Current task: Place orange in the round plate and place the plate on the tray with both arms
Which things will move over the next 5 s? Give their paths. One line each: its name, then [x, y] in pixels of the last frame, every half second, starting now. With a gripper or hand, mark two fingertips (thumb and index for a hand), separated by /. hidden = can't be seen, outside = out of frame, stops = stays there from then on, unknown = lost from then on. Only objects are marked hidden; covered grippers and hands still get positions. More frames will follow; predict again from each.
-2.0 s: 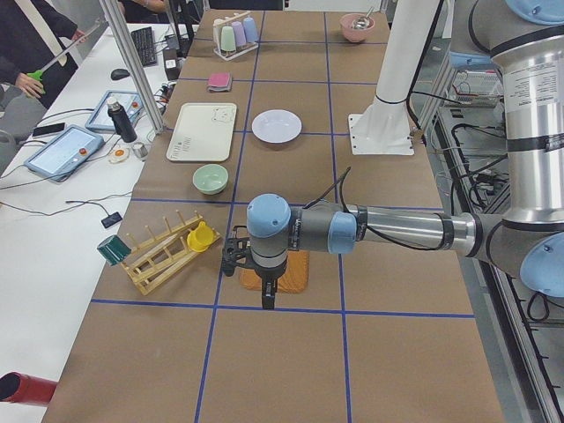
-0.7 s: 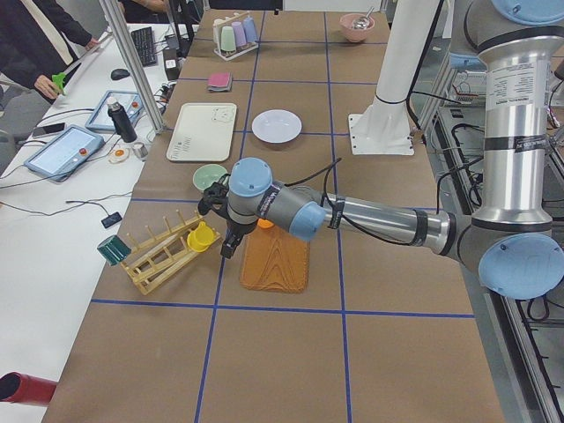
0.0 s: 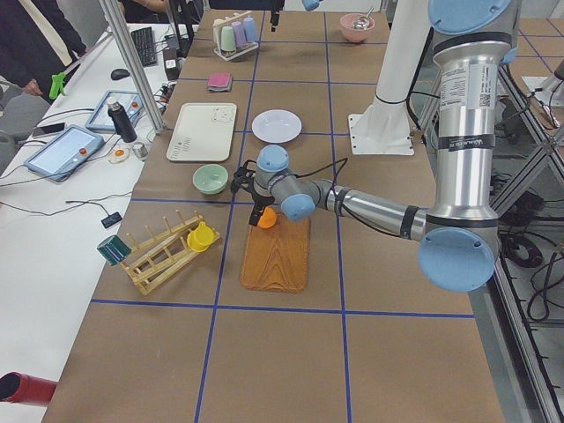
orange: [266, 218] [266, 218] [266, 209] [267, 181] [268, 154] [270, 141] [274, 132] [277, 123] stops
robot's left gripper: [254, 225]/[263, 205] [260, 224]/[269, 206] [262, 229]/[271, 211] [264, 215]/[271, 200] [264, 166]/[268, 152] [276, 135]/[277, 123] [277, 129]/[277, 118] [276, 129]/[277, 116] [260, 141]/[266, 126] [232, 195]/[247, 178] [218, 278]/[236, 252]
robot's right gripper: [273, 31]/[272, 23] [273, 31]/[272, 23] [273, 31]/[272, 23] [273, 31]/[271, 23] [269, 35]/[269, 28] [265, 43]/[268, 39] [267, 53]/[272, 50] [271, 60]/[276, 58] [275, 65]/[283, 65] [282, 74]/[291, 79] [286, 83]/[296, 91]

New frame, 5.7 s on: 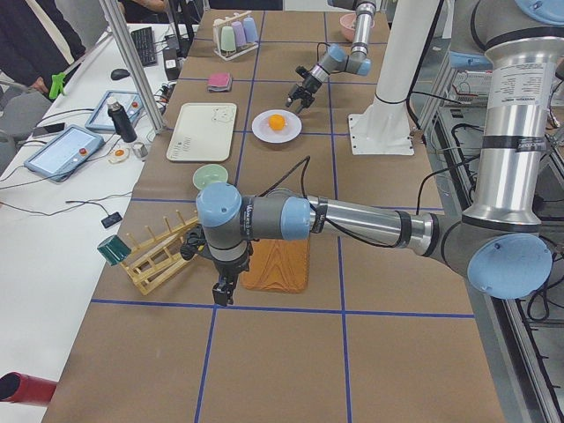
orange: [277, 123] [277, 123] [268, 124] [255, 125] [232, 121] [209, 118] [196, 117] [199, 118] stops
white round plate: [277, 126] [277, 126] [272, 126] [263, 124] [240, 121] [217, 118] [204, 116] [206, 119] stops
robot's left gripper: [230, 302]/[245, 272] [234, 302]/[249, 272] [234, 302]/[249, 272] [234, 301]/[249, 271] [234, 301]/[248, 271] [233, 300]/[248, 270] [233, 298]/[248, 269] [234, 300]/[249, 271] [248, 311]/[259, 280] [251, 308]/[259, 277] [258, 307]/[266, 275]
robot's right gripper: [287, 107]/[296, 113] [287, 113]/[294, 118] [285, 117]/[289, 120] [278, 109]/[278, 109] [258, 96]/[259, 97] [228, 103]/[229, 103] [218, 106]/[222, 110] [234, 96]/[245, 98] [240, 66]/[249, 60] [248, 34]/[250, 25] [268, 11]/[266, 2]

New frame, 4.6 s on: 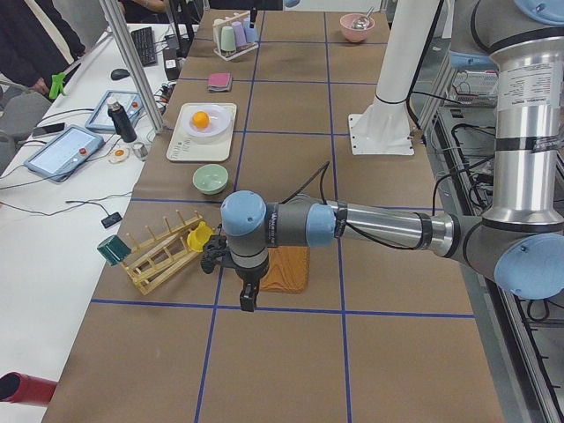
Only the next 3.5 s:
hand on the left: [46, 86]/[48, 93] [46, 86]/[48, 93] [51, 81]/[53, 87] [66, 64]/[66, 71] [76, 64]/[76, 72] stops
robot's right gripper: [252, 27]/[253, 18] [273, 7]/outside [285, 0]/outside [288, 1]/outside stops

